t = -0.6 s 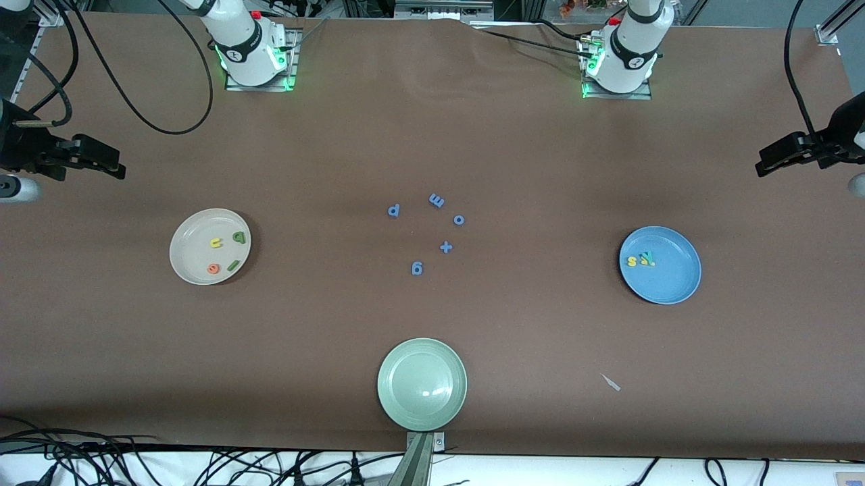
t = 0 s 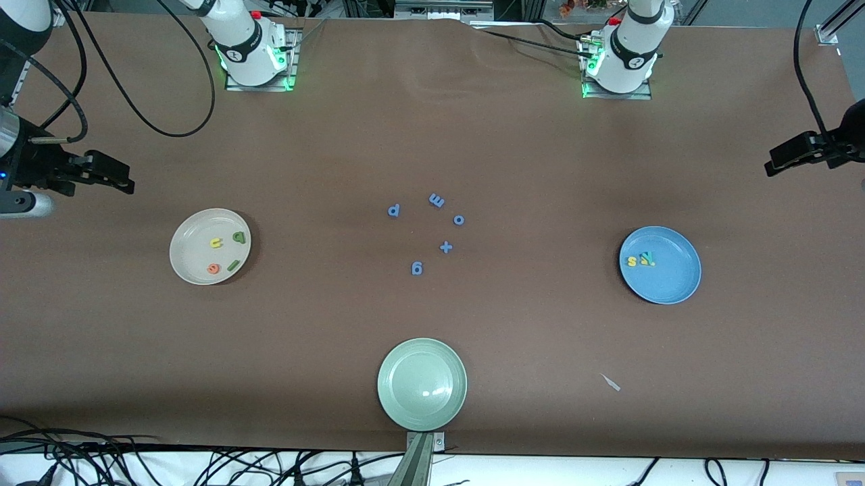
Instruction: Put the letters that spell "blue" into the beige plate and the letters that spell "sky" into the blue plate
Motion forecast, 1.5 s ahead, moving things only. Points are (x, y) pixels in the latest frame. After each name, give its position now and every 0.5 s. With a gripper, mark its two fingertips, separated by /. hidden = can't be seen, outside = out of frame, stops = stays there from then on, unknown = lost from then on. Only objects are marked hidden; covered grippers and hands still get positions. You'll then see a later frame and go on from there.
robot's right gripper: (77, 192)/(131, 189) (89, 213)/(144, 210) (85, 212)/(141, 209) (103, 204)/(155, 200)

